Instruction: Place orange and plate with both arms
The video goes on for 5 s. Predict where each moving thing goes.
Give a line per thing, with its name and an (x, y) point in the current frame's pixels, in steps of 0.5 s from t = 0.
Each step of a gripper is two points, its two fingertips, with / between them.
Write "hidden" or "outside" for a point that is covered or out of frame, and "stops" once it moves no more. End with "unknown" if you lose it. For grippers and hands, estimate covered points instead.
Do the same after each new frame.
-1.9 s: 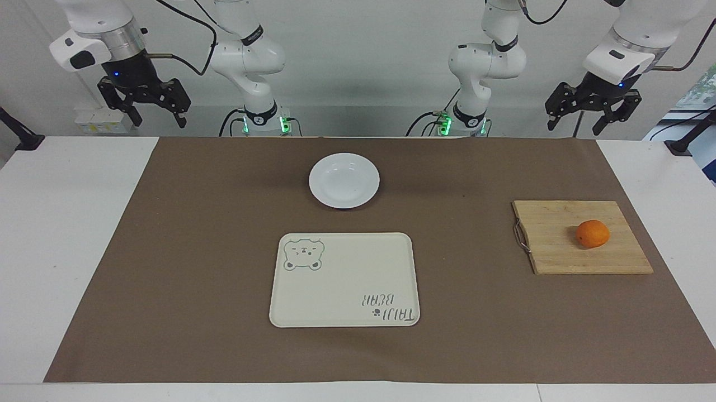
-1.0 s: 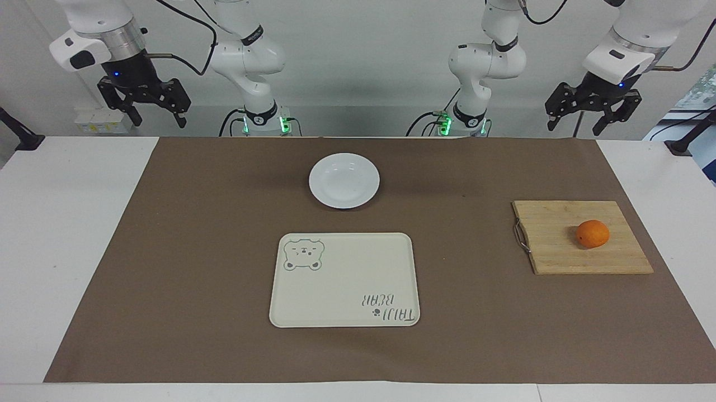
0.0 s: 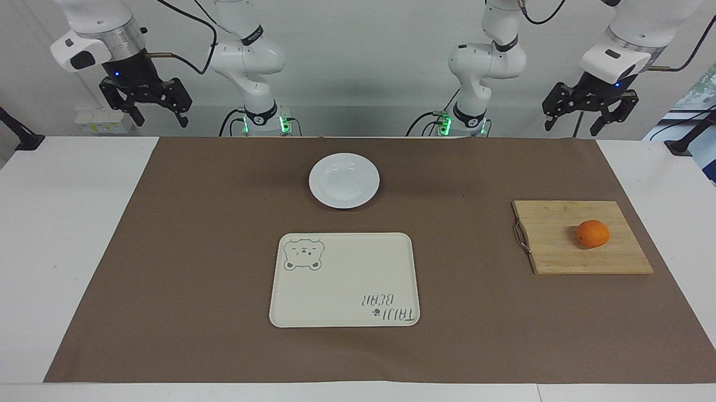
orange: (592, 233) (592, 233) (592, 233) (592, 233) (592, 233) (592, 233) (592, 233) (592, 234) (595, 235) (586, 236) (550, 228)
robot's left gripper: (551, 127)/(593, 132) (554, 128)/(596, 131) (554, 128)/(596, 131) (566, 146)/(609, 149) (597, 183)/(641, 188) (604, 218)/(643, 227) (582, 234)/(616, 242) (579, 234)/(613, 242) (581, 233)/(612, 240) (582, 237)/(611, 243) (556, 221)/(584, 231)

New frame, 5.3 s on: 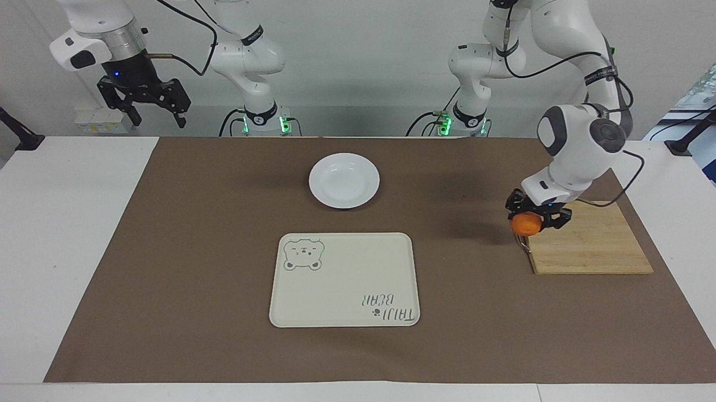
orange: (526, 223) (427, 205) (367, 179) (353, 174) (344, 172) (346, 171) (346, 181) stops
robot's left gripper: (509, 219)/(535, 229) (413, 201)/(438, 211) (352, 175)/(375, 185) (337, 171)/(359, 182) (332, 168)/(353, 179) (335, 167)/(355, 178) (334, 165)/(359, 177) (348, 165)/(374, 177) (408, 186)/(439, 197) (489, 184)/(528, 195) (540, 162)/(581, 171)
robot's right gripper: (140, 122)/(181, 125) (140, 122)/(181, 125) (140, 122)/(181, 125) (140, 122)/(181, 125) (140, 122)/(181, 125) (140, 122)/(181, 124) (139, 122)/(180, 124) (153, 123)/(195, 122) (179, 131)/(217, 126) (228, 158)/(256, 148) (258, 168)/(280, 154)

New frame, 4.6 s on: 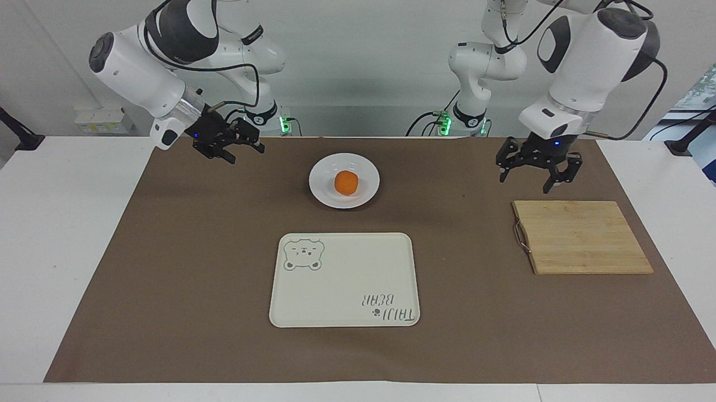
orange: (347, 182) (347, 182) (347, 182) (347, 182) (347, 182) (347, 182) (347, 182) (349, 182) (352, 179) (355, 173) (354, 163)
robot's left gripper: (503, 180)/(543, 190) (542, 158)/(583, 167) (553, 141)/(594, 150) (556, 139)/(597, 144) (553, 132)/(594, 138) (555, 132)/(596, 138) (556, 132)/(597, 137) (558, 128)/(599, 134) stops
robot's right gripper: (235, 160)/(262, 151) (261, 169)/(282, 155) (279, 172)/(295, 158) (290, 175)/(302, 162) (301, 181)/(312, 167) (308, 180)/(319, 166) (312, 180)/(324, 167) (320, 179)/(328, 171) stops

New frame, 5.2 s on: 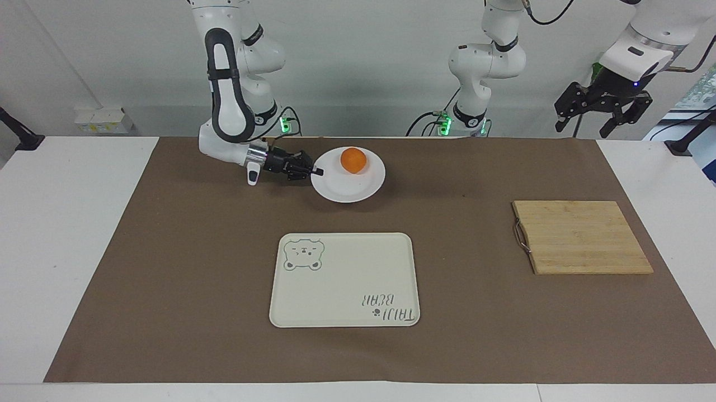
orange: (354, 160) (331, 173) (323, 192) (318, 211) (329, 241) (358, 263) stops
white plate: (348, 174) (344, 185) (335, 206) (329, 228) (327, 247) (341, 257) (345, 261) stops
robot's right gripper: (323, 175)/(323, 174) (318, 182)/(319, 181) (309, 200)/(309, 200) (301, 220)/(301, 220) (296, 239)/(297, 239) (314, 247)/(314, 247) (315, 252)/(316, 252) (319, 252)/(320, 252) (317, 253)/(318, 253) (294, 261)/(312, 254) (260, 260)/(289, 251)

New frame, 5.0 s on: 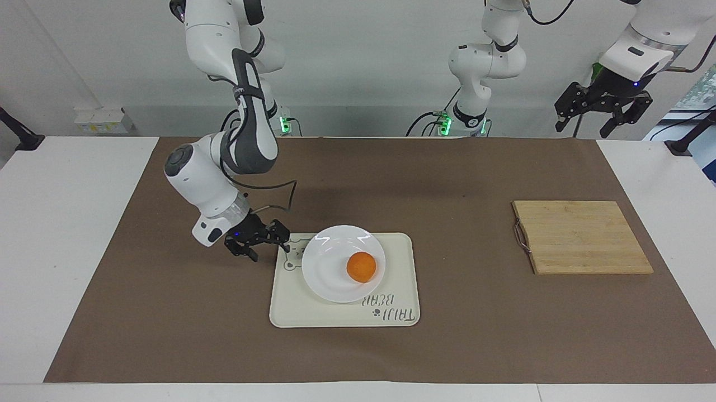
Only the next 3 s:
robot's right gripper: (257, 259)/(287, 250) (223, 225)/(257, 221) (177, 192)/(213, 190) (165, 160)/(201, 161) (143, 124)/(182, 127) (150, 118)/(191, 121) (151, 119)/(192, 122)

